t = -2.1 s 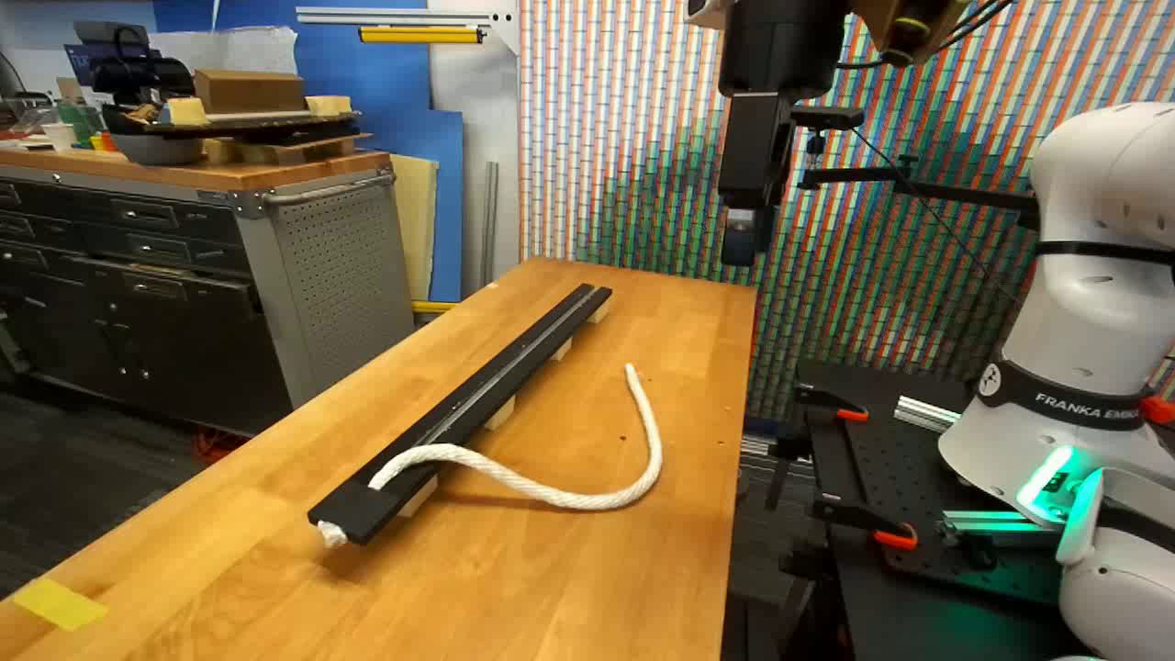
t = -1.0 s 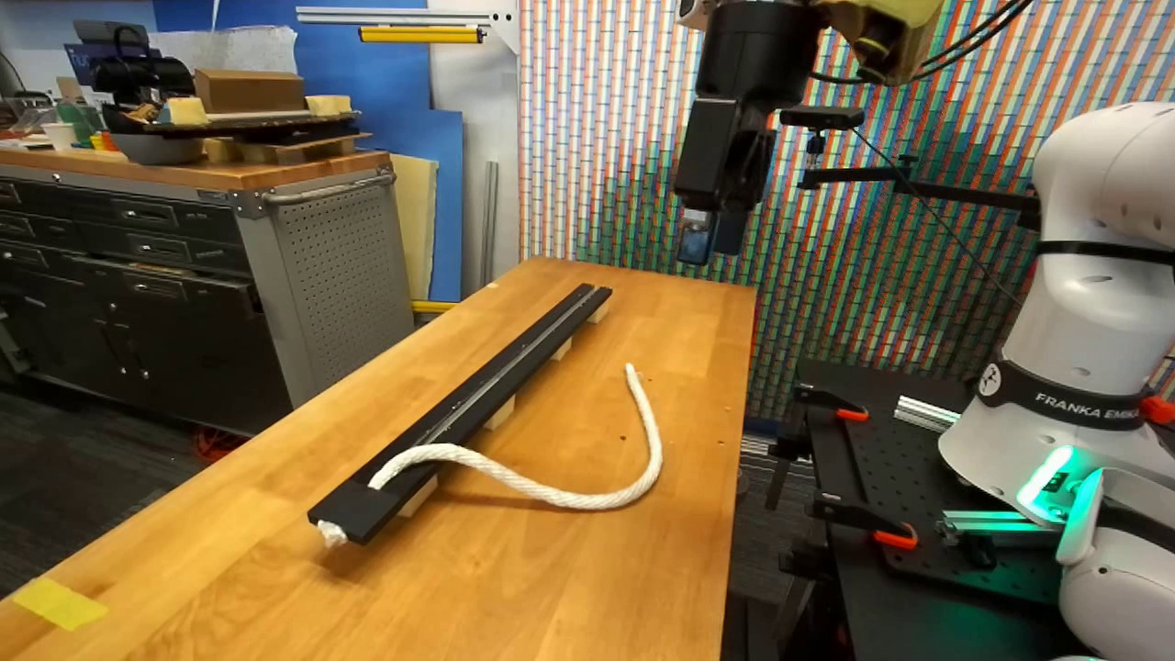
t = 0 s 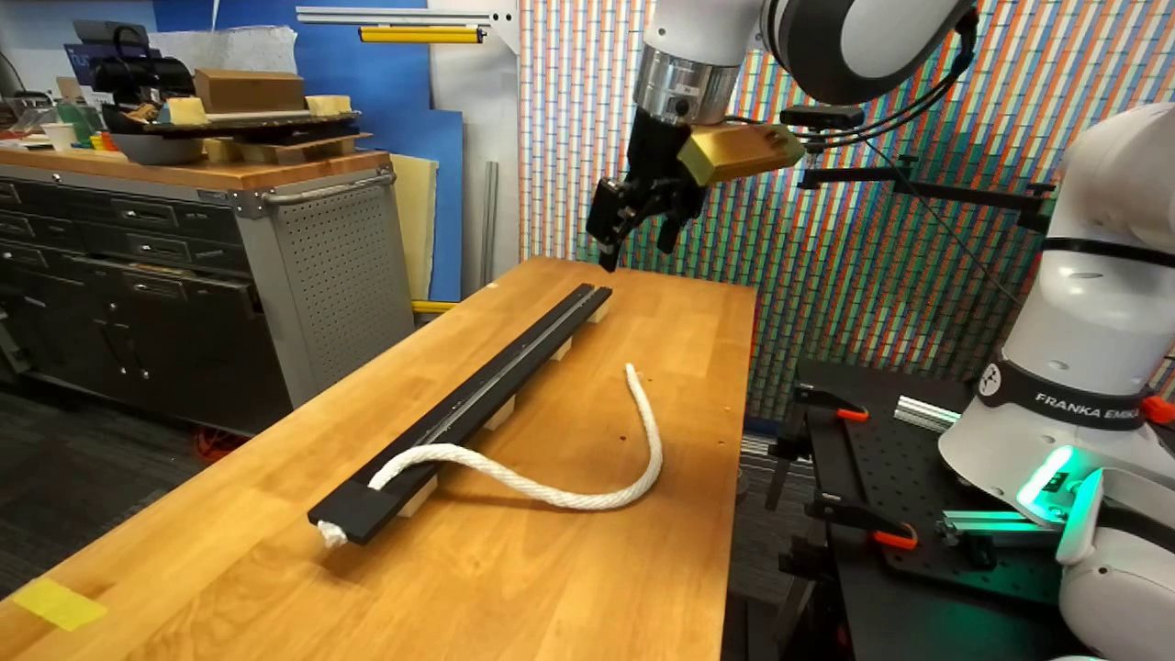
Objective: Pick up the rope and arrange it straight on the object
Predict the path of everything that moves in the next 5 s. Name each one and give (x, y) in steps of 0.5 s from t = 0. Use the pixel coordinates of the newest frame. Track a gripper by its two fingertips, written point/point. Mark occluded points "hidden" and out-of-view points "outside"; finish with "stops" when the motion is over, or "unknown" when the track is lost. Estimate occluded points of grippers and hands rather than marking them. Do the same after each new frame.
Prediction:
gripper: (660, 250)/(608, 267) (656, 261)/(606, 281) (656, 262)/(607, 281) (673, 271)/(617, 287) (672, 294)/(615, 303) (661, 312)/(607, 320) (645, 335)/(592, 341) (643, 354)/(592, 361) (647, 364)/(596, 372) (641, 373)/(610, 377) (630, 376)/(623, 376)

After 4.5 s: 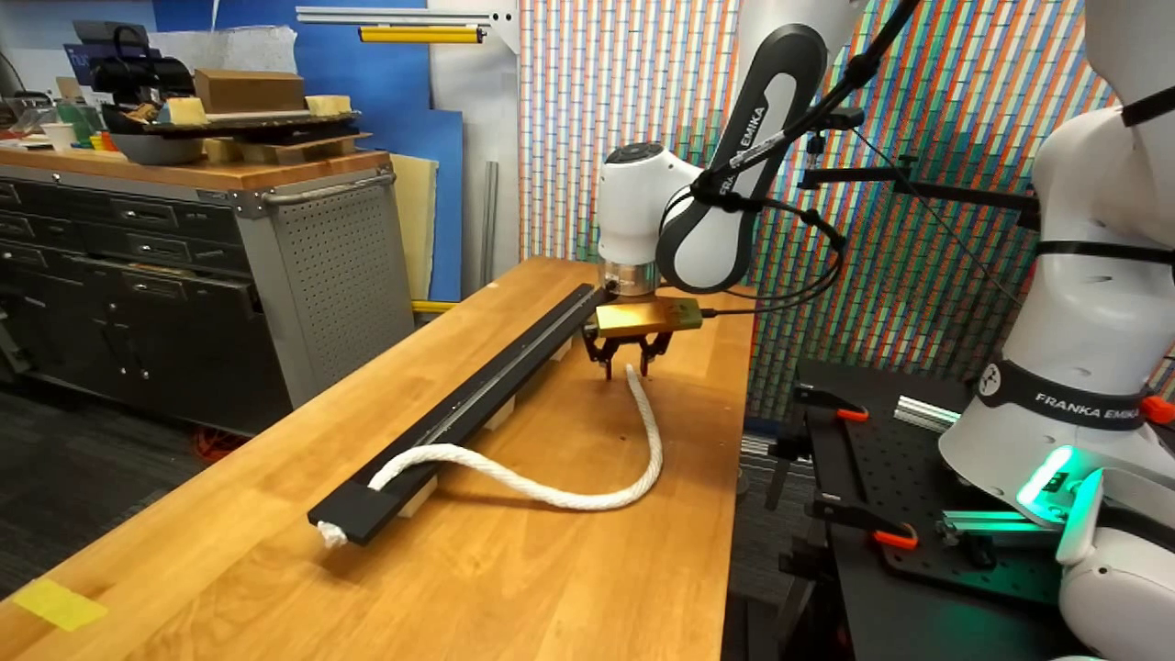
white rope: (536, 485) (535, 481) (533, 473) (527, 442) (519, 411) (506, 384) (501, 376) (498, 382) (493, 382) stops
gripper: (642, 372)/(609, 377) (630, 376)/(623, 376) (632, 360)/(626, 360) (620, 291)/(614, 291) (604, 232)/(597, 231) (600, 183)/(594, 182) (599, 179)/(592, 177) (592, 210)/(586, 207) (586, 214)/(581, 212) (593, 237)/(588, 234) (594, 253)/(589, 250)

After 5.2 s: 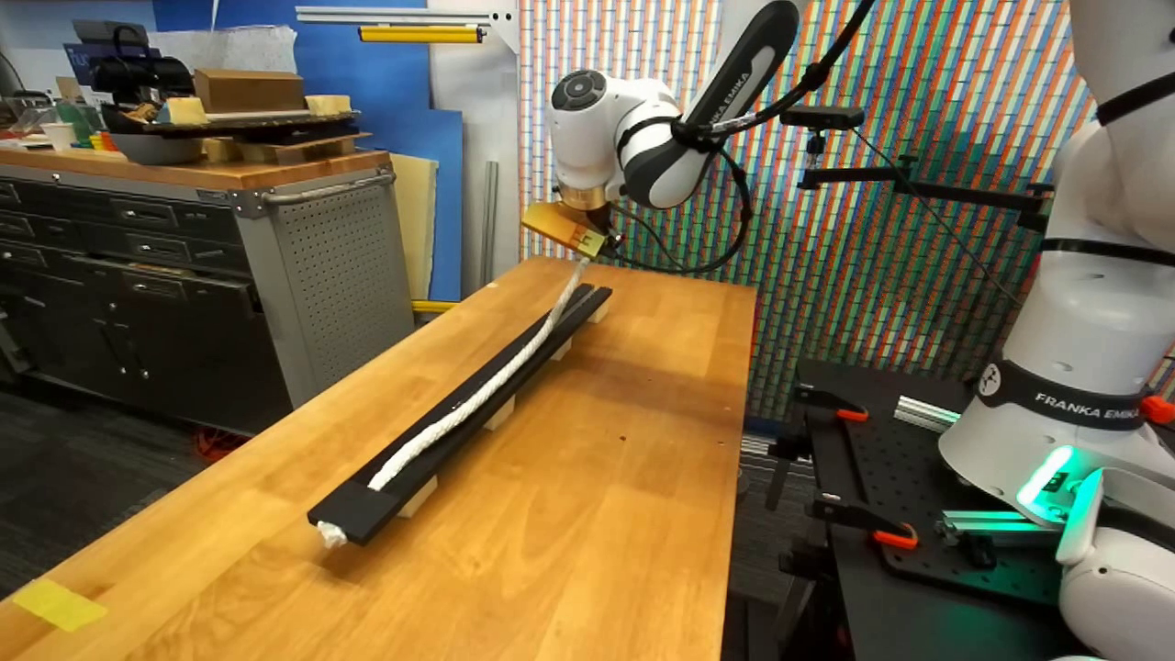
gripper: (593, 257)/(588, 255) (594, 272)/(590, 270) (594, 289)/(589, 288) (599, 285)/(594, 283) (599, 283)/(595, 281) (601, 284)/(589, 279) (606, 279)/(574, 265) (566, 257)/(522, 241) (519, 255)/(462, 246) (496, 262)/(432, 265) (498, 260)/(429, 273)

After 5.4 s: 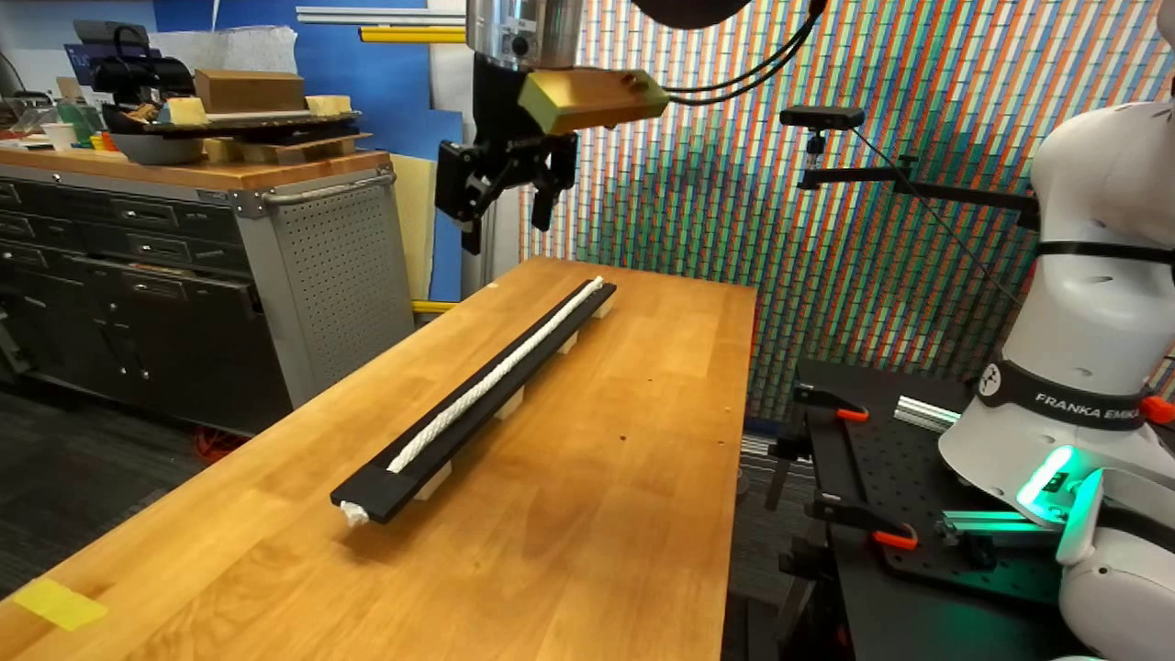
gripper: (538, 226)/(475, 248) (592, 191)/(546, 220) (605, 189)/(566, 217) (604, 196)/(566, 226) (546, 236)/(506, 276) (468, 295)/(408, 340) (416, 340)/(336, 386) (407, 386)/(330, 433) (387, 414)/(358, 433) (386, 443)/(385, 444) (402, 452)/(402, 452)

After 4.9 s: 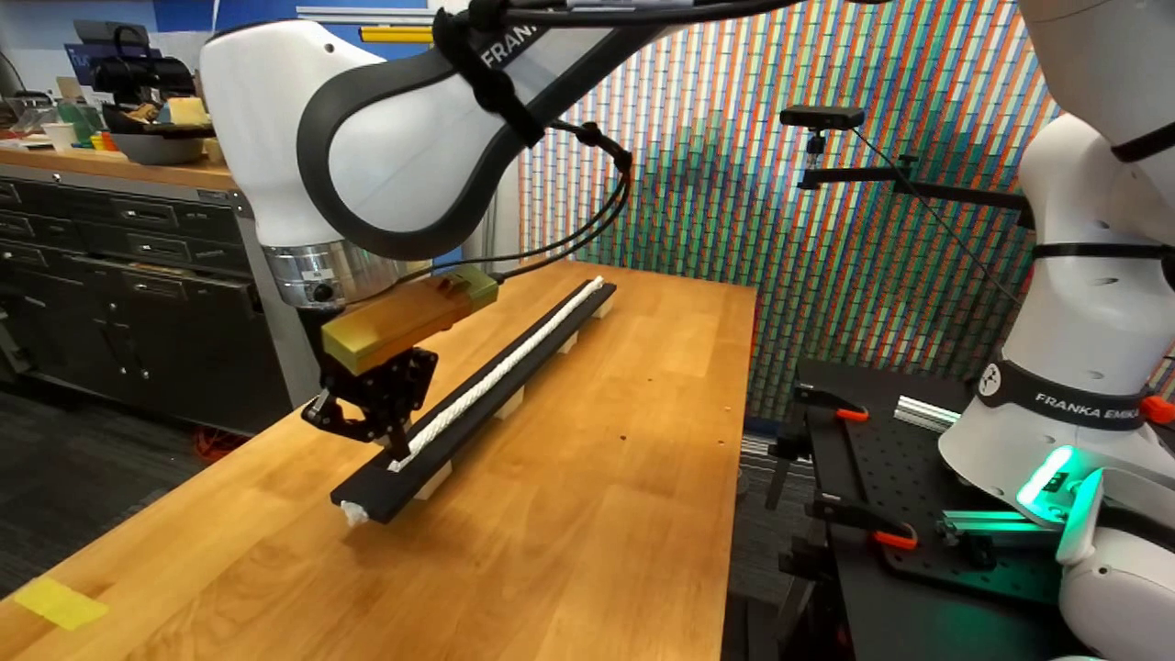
gripper: (401, 453)/(400, 453) (405, 452)/(405, 452) (404, 456)/(403, 456) (402, 457)/(401, 457) (401, 457)/(400, 457) (402, 458)/(402, 458) (406, 461)/(405, 462) (403, 462)/(403, 462) (407, 455)/(407, 456) (422, 443)/(421, 444) (430, 437)/(429, 438)

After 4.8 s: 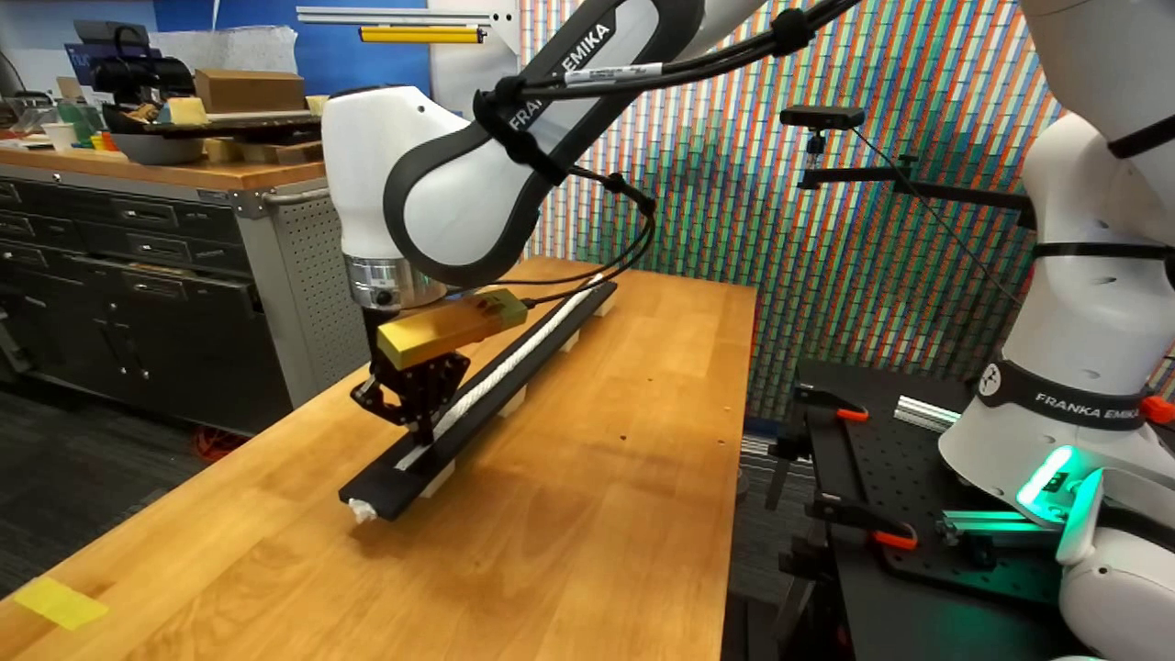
gripper: (426, 440)/(425, 440) (434, 433)/(433, 433) (443, 424)/(443, 424) (457, 412)/(457, 412) (472, 404)/(472, 404) (477, 393)/(476, 393) (477, 386)/(477, 386) (480, 396)/(480, 397) (484, 397)/(484, 397) (490, 389)/(489, 389) (497, 378)/(496, 379)

